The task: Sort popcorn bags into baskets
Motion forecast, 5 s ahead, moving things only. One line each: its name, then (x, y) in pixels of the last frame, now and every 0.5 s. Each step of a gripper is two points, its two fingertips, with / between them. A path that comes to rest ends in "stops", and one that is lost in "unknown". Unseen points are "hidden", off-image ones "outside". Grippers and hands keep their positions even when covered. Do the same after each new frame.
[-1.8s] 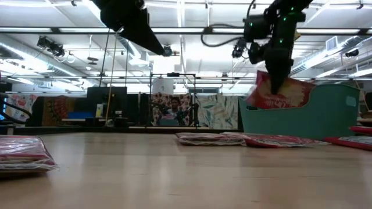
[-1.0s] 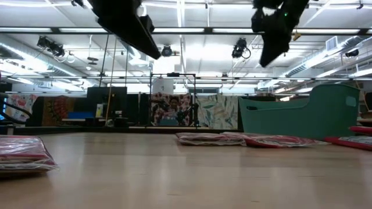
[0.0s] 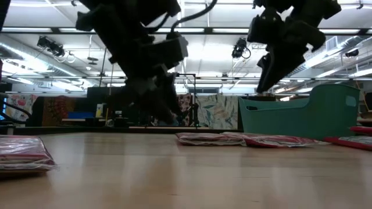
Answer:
red popcorn bag: (210, 139) (210, 139) (210, 139) (210, 139) (210, 139) (213, 125) (217, 106) (224, 89) (247, 80) (271, 71) (280, 78)
robot's left gripper: (181, 114)/(175, 125) (186, 130)/(174, 144) (186, 138)/(173, 151) (181, 125)/(165, 138) (184, 121)/(170, 133) (190, 134)/(176, 144) (186, 144)/(185, 145) (205, 88)/(205, 88) (242, 73)/(242, 73) (264, 75)/(264, 75) (274, 82)/(276, 88)
robot's right gripper: (264, 89)/(259, 92) (256, 112)/(251, 113) (243, 123)/(239, 122) (252, 116)/(247, 116) (249, 97)/(245, 99) (251, 93)/(245, 96) (256, 90)/(250, 93) (269, 57)/(266, 62) (265, 3)/(262, 12) outside outside

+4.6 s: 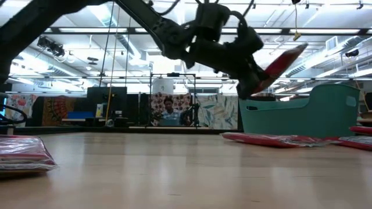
red popcorn bag: (278, 69) (281, 82) (283, 96) (286, 109) (286, 109) (286, 109) (286, 109) (286, 109) (286, 109) (286, 109) hidden
red popcorn bag: (274, 140) (274, 140) (274, 140) (274, 140) (278, 140) (268, 139) (259, 127) (256, 85) (277, 71) (288, 82) (285, 97)
robot's left gripper: (270, 76)/(270, 76) (274, 81)/(278, 91) (268, 107)/(263, 115) (257, 128)/(245, 138) (257, 133)/(244, 143) (259, 142)/(249, 151) (243, 125)/(242, 125) (244, 83)/(244, 84) (272, 64)/(272, 65) (280, 84)/(280, 86) (281, 82)/(282, 85)
robot's right gripper: outside outside outside outside/(262, 5) outside/(261, 4) outside/(260, 0) outside/(261, 2) outside outside stops

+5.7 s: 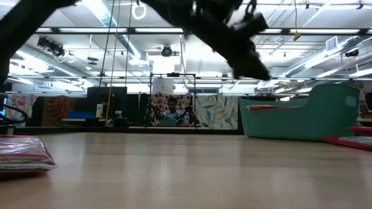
red popcorn bag: (21, 156) (21, 156) (21, 156) (21, 156) (21, 156) (21, 156) (33, 152) (94, 132) (154, 113) (207, 93) (248, 73)
robot's left gripper: (269, 73)/(272, 79) (210, 83)/(207, 86) (141, 90)/(135, 91) (45, 110)/(31, 110) outside (8, 104)/outside outside outside (139, 86)/(139, 86) (209, 82)/(209, 82) (244, 65)/(244, 65)
robot's right gripper: outside outside (260, 34)/(260, 39) (257, 93)/(260, 92) (269, 115)/(273, 112) (262, 83)/(266, 84) (249, 64)/(251, 67) (248, 61)/(249, 64) (252, 56)/(252, 60) (258, 23)/(258, 30) outside

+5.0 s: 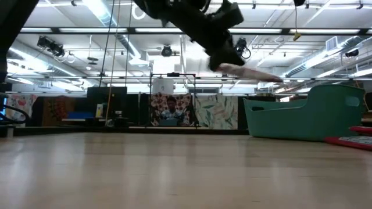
red popcorn bag: (248, 73) (262, 85) (275, 97) (282, 107) stops
robot's left gripper: (244, 65)/(244, 65) (262, 67)/(262, 67) (280, 78)/(280, 78) (278, 78)/(284, 82) (258, 107)/(258, 108) (195, 78)/(195, 78) (196, 16)/(195, 16) (180, 54)/(180, 54) (157, 72)/(157, 72) (149, 63)/(149, 63) (153, 48)/(153, 48)
robot's right gripper: outside outside outside outside outside outside (266, 1)/(261, 10) (259, 52)/(258, 56) (269, 95)/(270, 95) (271, 109)/(275, 107) (249, 81)/(255, 84)

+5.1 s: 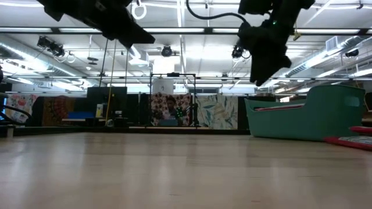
red popcorn bag: (364, 130) (364, 130) (364, 130) (364, 127) (364, 122) (350, 107) (301, 87) (264, 80) (278, 79) (303, 91) (299, 101)
robot's left gripper: (155, 43)/(155, 42) (153, 46)/(153, 46) (153, 47)/(152, 47) (152, 47)/(152, 47) (152, 48)/(152, 47) (152, 48)/(152, 47) (154, 45)/(153, 45) (152, 48)/(152, 48) (149, 54)/(149, 54) stops
robot's right gripper: (252, 81)/(257, 85) (313, 101)/(322, 102) outside outside outside outside (288, 74)/(290, 73) (258, 75)/(259, 74) (283, 73)/(284, 73) (307, 90)/(309, 87) (274, 73)/(283, 70)

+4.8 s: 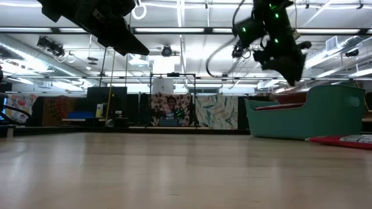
red popcorn bag: (346, 142) (346, 142) (346, 142) (346, 142) (346, 142) (346, 140) (338, 129) (294, 74) (285, 71) (293, 95) (295, 100)
robot's right gripper: (295, 86)/(301, 81) (249, 66)/(259, 69) (299, 80)/(315, 84) outside outside outside outside (310, 61)/(311, 61) (300, 65)/(300, 65) (309, 91)/(310, 91) (307, 85)/(313, 84)

